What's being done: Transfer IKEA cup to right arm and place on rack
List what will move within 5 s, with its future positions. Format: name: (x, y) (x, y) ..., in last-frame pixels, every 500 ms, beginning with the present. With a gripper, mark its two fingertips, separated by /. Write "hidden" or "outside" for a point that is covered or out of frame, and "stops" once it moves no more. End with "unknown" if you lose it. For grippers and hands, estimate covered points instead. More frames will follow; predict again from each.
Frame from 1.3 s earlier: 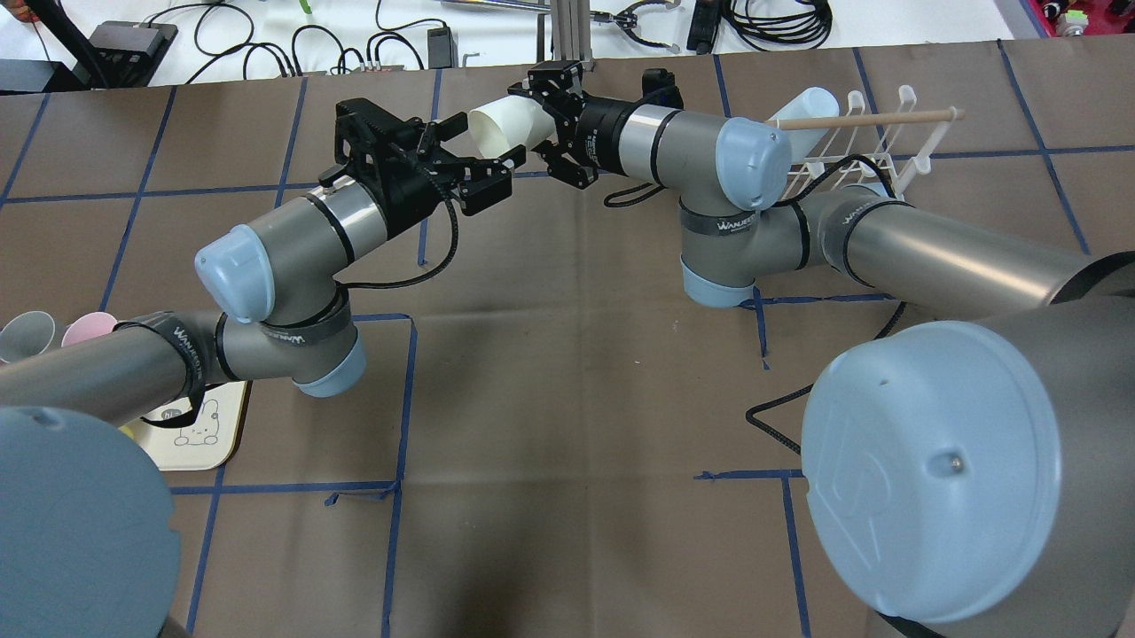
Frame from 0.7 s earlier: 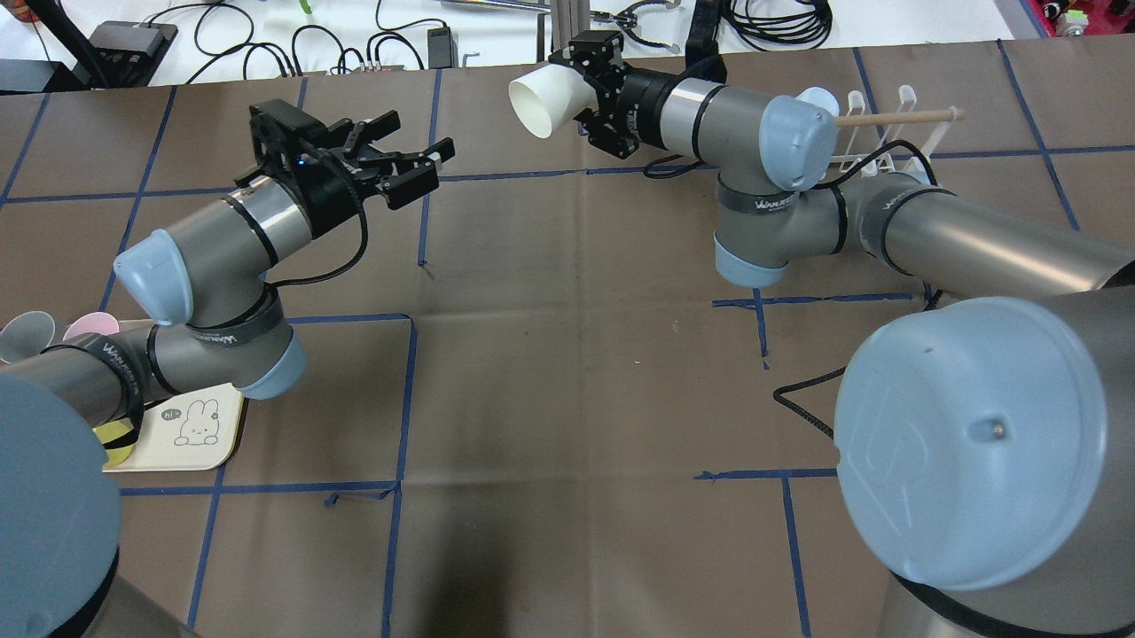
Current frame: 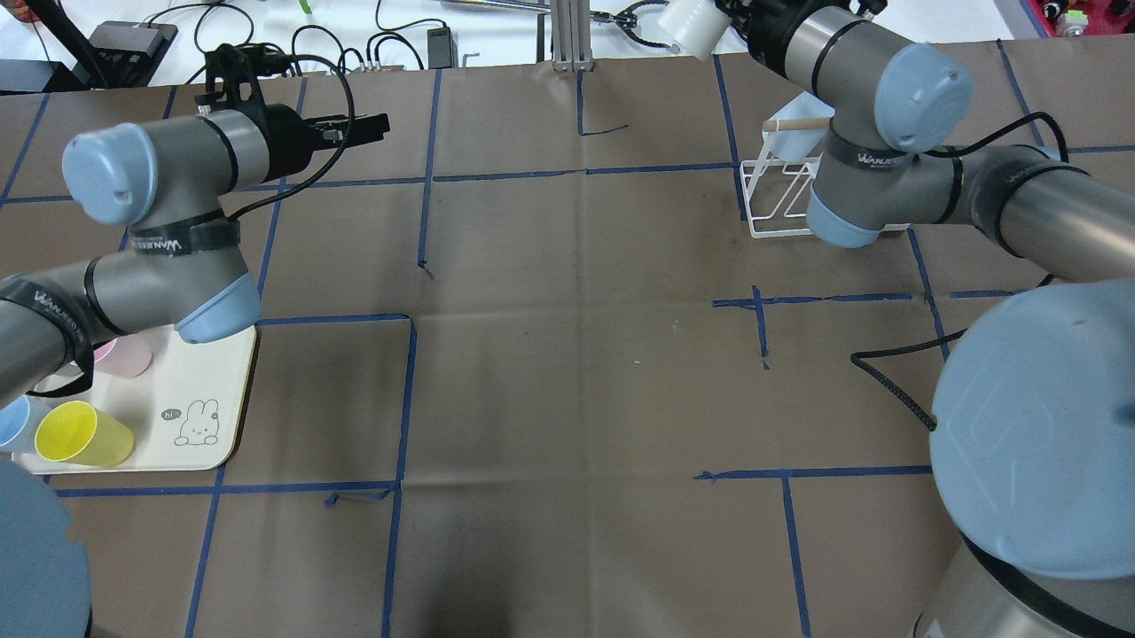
white cup: (693, 21) (780, 14) (865, 15) (936, 36) (940, 52) (926, 58) (922, 62) (914, 76) (901, 102) (890, 122) (888, 117)
robot's left gripper: (330, 124)/(385, 122) (309, 158)/(374, 150) (272, 227)/(350, 216) (254, 231)/(339, 218) (254, 189)/(340, 177) (258, 183)/(343, 172) (265, 190)/(349, 181) stops
robot's right gripper: outside/(717, 5) outside outside (919, 3)/outside (918, 31)/(964, 24) (905, 36)/(951, 29) (899, 43)/(944, 36) (894, 52)/(938, 46) (892, 56)/(936, 49) (888, 56)/(951, 48) (905, 18)/(972, 9)

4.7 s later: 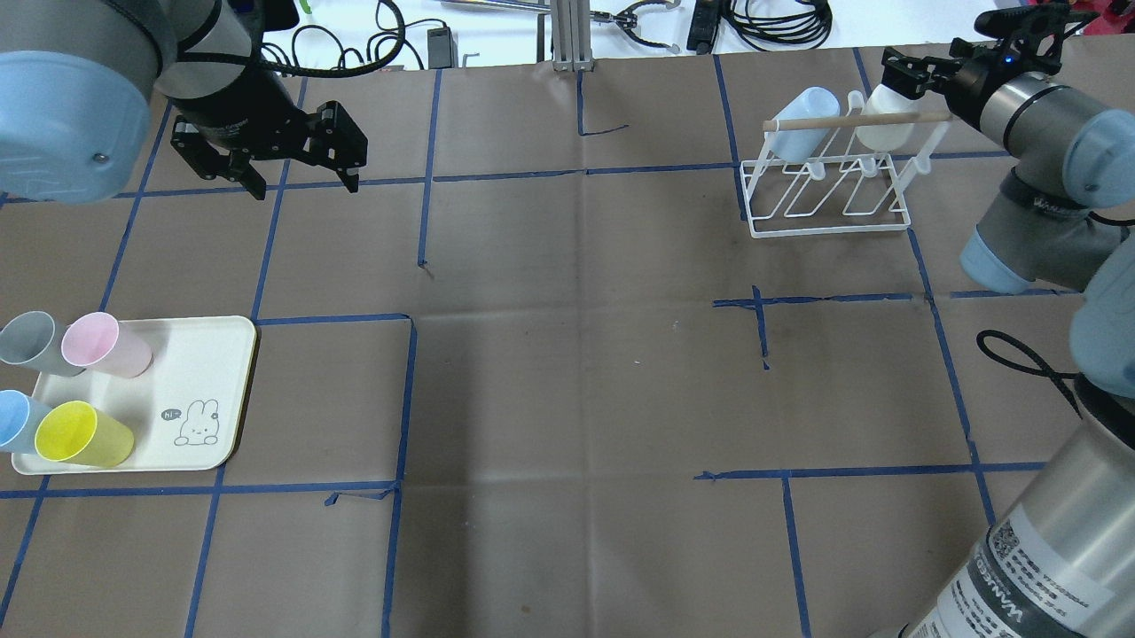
robot's right gripper: (893, 45)/(957, 36) (904, 9)/(972, 3) (880, 21)/(953, 17) (816, 95)/(889, 97) (740, 198)/(816, 190) (728, 209)/(820, 201) (754, 235)/(853, 226) (758, 246)/(854, 241) stops

